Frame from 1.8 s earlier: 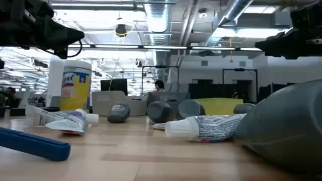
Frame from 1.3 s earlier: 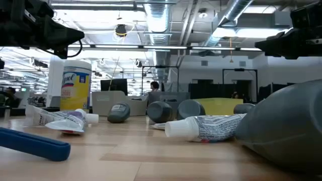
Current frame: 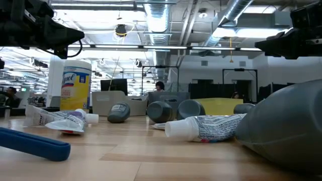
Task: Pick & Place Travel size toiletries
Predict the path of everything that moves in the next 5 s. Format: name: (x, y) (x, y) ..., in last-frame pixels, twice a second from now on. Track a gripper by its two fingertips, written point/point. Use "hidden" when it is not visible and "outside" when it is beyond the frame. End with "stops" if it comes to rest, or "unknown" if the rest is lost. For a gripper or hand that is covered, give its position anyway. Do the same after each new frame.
gray toiletry bottle: (255, 113) (255, 113) (255, 113) (255, 113) (255, 113) (255, 113) (255, 113) (255, 113) (250, 107) (243, 96) (219, 73)
robot's right gripper: (255, 46)/(255, 46) (248, 39)/(248, 39) outside outside (241, 32)/(243, 35) (246, 72)/(256, 74) (243, 100)/(253, 102) (253, 128)/(261, 124) (253, 127)/(257, 125) (235, 105)/(241, 106) (204, 71)/(211, 75)

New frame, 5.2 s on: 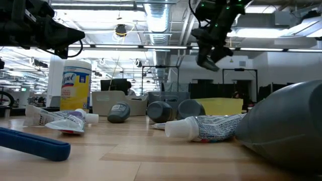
gray toiletry bottle: (207, 63) (207, 82) hidden hidden hidden hidden hidden hidden hidden hidden hidden
robot's right gripper: (198, 65)/(205, 69) (199, 86)/(207, 88) (199, 104)/(206, 104) (196, 104)/(204, 105) (194, 101)/(203, 102) (191, 65)/(200, 69) (197, 4)/(205, 19) outside outside outside/(260, 23) (224, 58)/(274, 77)

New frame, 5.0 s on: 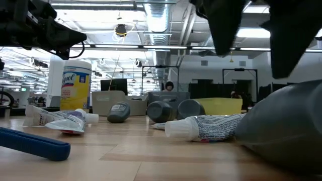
gray toiletry bottle: (291, 126) (291, 126) (291, 128) (291, 129) (284, 81) (225, 29) (187, 40) (193, 58) (206, 73) (214, 84) (214, 95)
robot's right gripper: (224, 58)/(274, 77) (216, 107)/(274, 117) (234, 142)/(293, 145) (252, 143)/(290, 145) (237, 105)/(272, 111) (197, 35)/(216, 41) (167, 49)/(179, 53) (179, 65)/(188, 66) (195, 74)/(202, 73) (206, 89)/(212, 88) (206, 102)/(212, 100)

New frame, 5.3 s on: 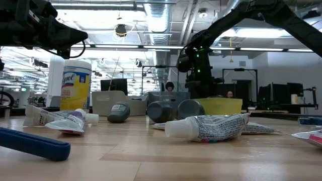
robot's left gripper: (88, 36)/(88, 36) (88, 35)/(88, 35) (88, 35)/(88, 35) (88, 35)/(88, 34) (89, 37)/(88, 36) (90, 42)/(90, 42) (91, 46)/(91, 45) (91, 42)/(90, 42) (84, 21)/(84, 20) (82, 13)/(81, 12) (81, 13)/(81, 12)
robot's right gripper: (205, 105)/(212, 103) (203, 106)/(210, 104) (200, 92)/(208, 91) (187, 49)/(199, 52) (176, 63)/(195, 66) (173, 103)/(198, 103) (179, 111)/(204, 109) (177, 118)/(202, 118) (178, 118)/(199, 117) (176, 117)/(194, 117) (174, 117)/(192, 117)

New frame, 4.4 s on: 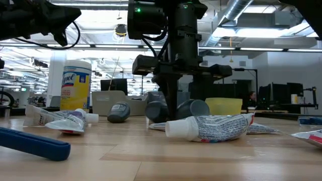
gray toiletry bottle: (192, 111) (191, 111) (189, 109) (190, 98) (193, 83) (205, 57) (210, 75) (211, 93) (210, 99) (210, 101) hidden
robot's left gripper: (82, 13)/(81, 12) (82, 13)/(81, 13) (81, 12)/(81, 12) (82, 19)/(82, 18) (82, 39)/(82, 39) (82, 39)/(82, 39) (83, 38)/(82, 37) stops
robot's right gripper: (176, 117)/(195, 117) (174, 117)/(193, 117) (177, 113)/(194, 113) (175, 110)/(192, 111) (178, 78)/(192, 81) (196, 58)/(206, 59) (203, 77)/(211, 76) (204, 95)/(211, 94) (205, 101)/(212, 100) (204, 102)/(212, 101) (199, 84)/(208, 83)

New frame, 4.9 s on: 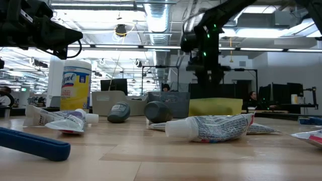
gray toiletry bottle: (158, 112) (158, 112) (158, 112) (154, 112) (155, 112) (157, 112) (161, 112) (164, 110) (167, 108) (170, 106) (181, 97)
robot's left gripper: (83, 36)/(82, 36) (83, 36)/(82, 35) (83, 32)/(82, 32) (83, 25)/(82, 24) (83, 25)/(82, 25) (82, 39)/(82, 39) stops
robot's right gripper: (203, 92)/(211, 91) (170, 55)/(184, 60) (143, 80)/(166, 87) (138, 109)/(165, 114) (145, 101)/(170, 105) (143, 102)/(166, 107) (151, 108)/(175, 111) (155, 113)/(179, 115) (157, 121)/(177, 123) (159, 119)/(177, 121) (170, 81)/(183, 84)

